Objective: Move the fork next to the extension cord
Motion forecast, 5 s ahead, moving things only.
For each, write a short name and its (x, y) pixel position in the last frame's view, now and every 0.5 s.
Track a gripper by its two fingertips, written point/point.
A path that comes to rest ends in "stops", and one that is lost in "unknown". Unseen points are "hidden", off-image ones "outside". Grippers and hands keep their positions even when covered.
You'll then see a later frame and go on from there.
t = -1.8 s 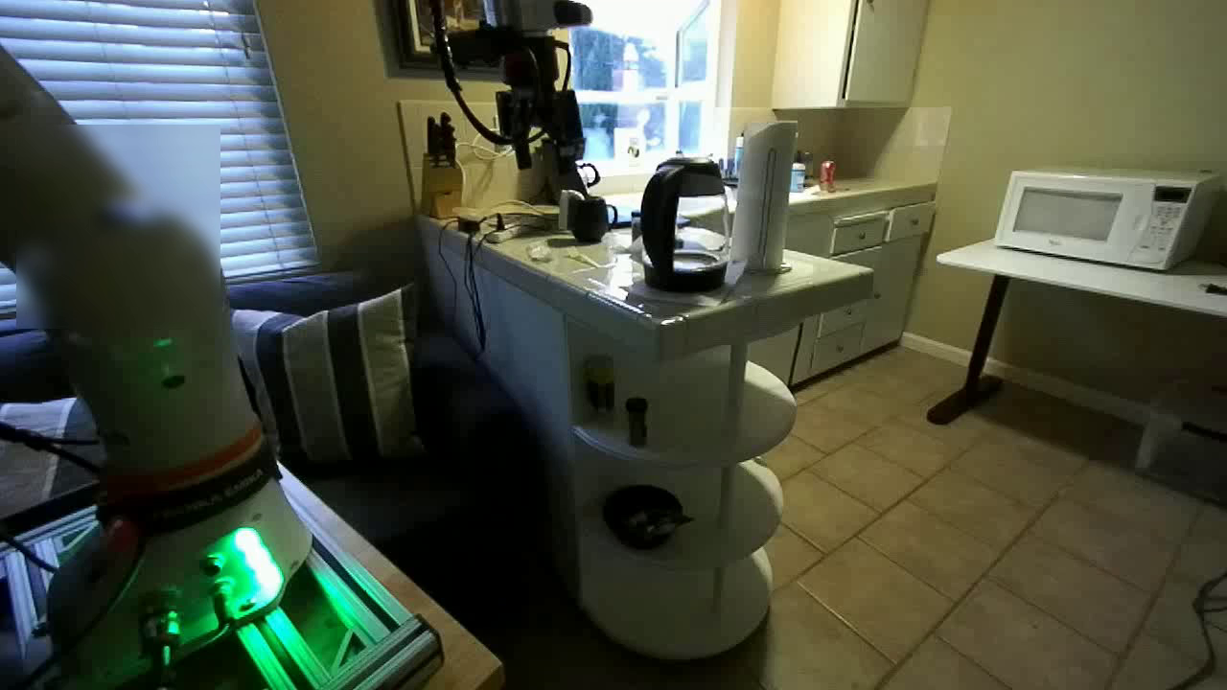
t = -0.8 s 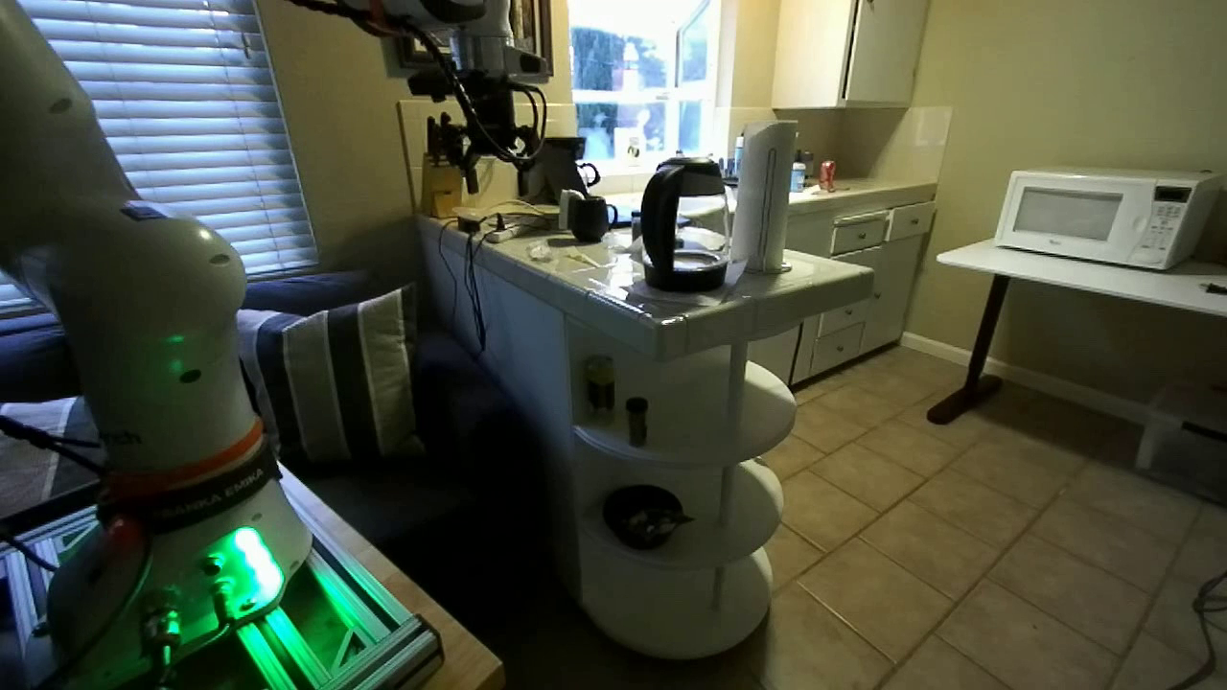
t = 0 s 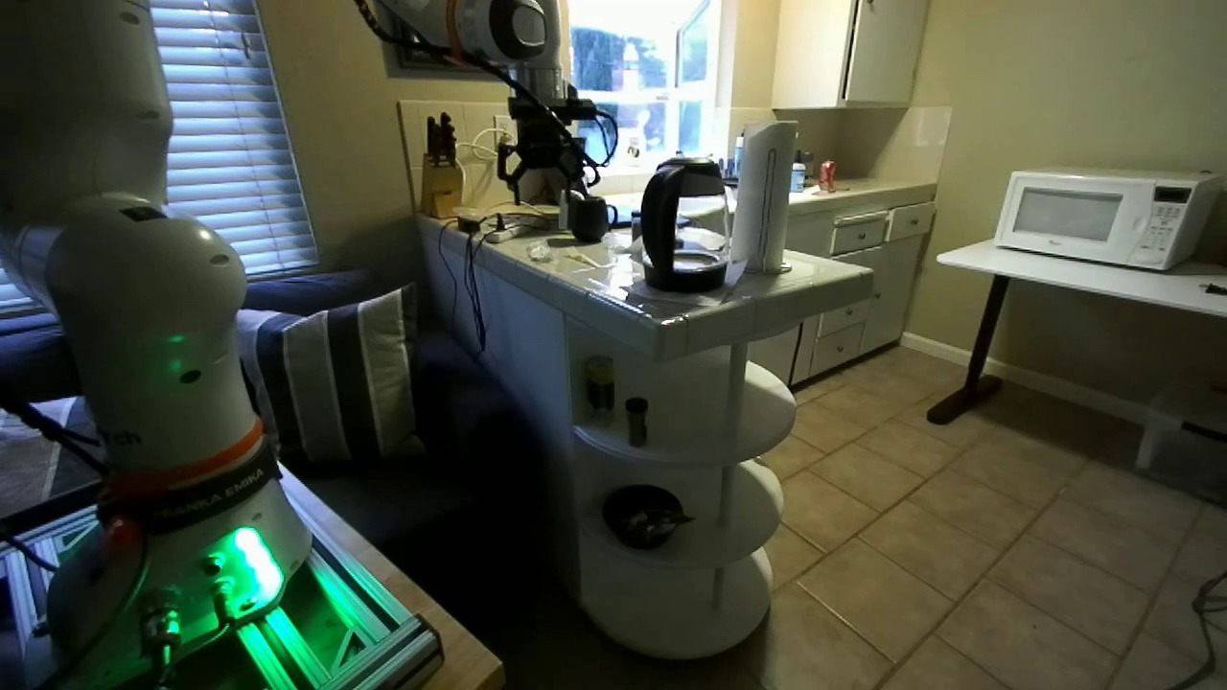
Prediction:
white plastic fork: (587, 261) (587, 261) (587, 261) (587, 261) (587, 261) (587, 261) (587, 261) (586, 261) (573, 256) (538, 242) (505, 230)
gripper: (568, 203)/(522, 206) (577, 211)/(535, 214) (576, 210)/(534, 214) (583, 224)/(544, 231) (588, 239)/(554, 245) (592, 246)/(559, 253) (599, 250)/(567, 257) (594, 257)/(575, 261) (584, 256)/(577, 257) (550, 230)/(544, 231) (507, 218)/(500, 219)

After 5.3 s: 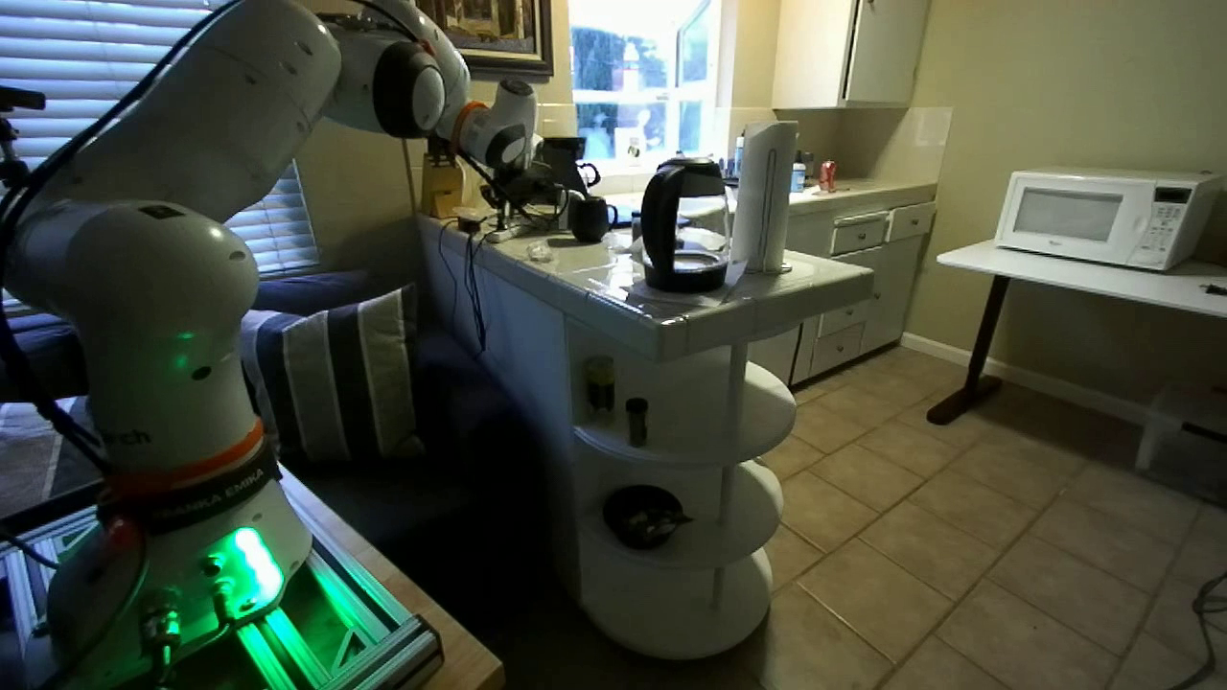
gripper: (510, 218)/(504, 219) (536, 220)/(529, 221) (533, 232)/(526, 232) (526, 237)/(520, 236) (531, 235)/(512, 235) (544, 226)/(512, 229) (533, 199)/(500, 204) (540, 166)/(505, 171) (558, 164)/(522, 168) (572, 175)/(534, 178) (578, 196)/(538, 199)

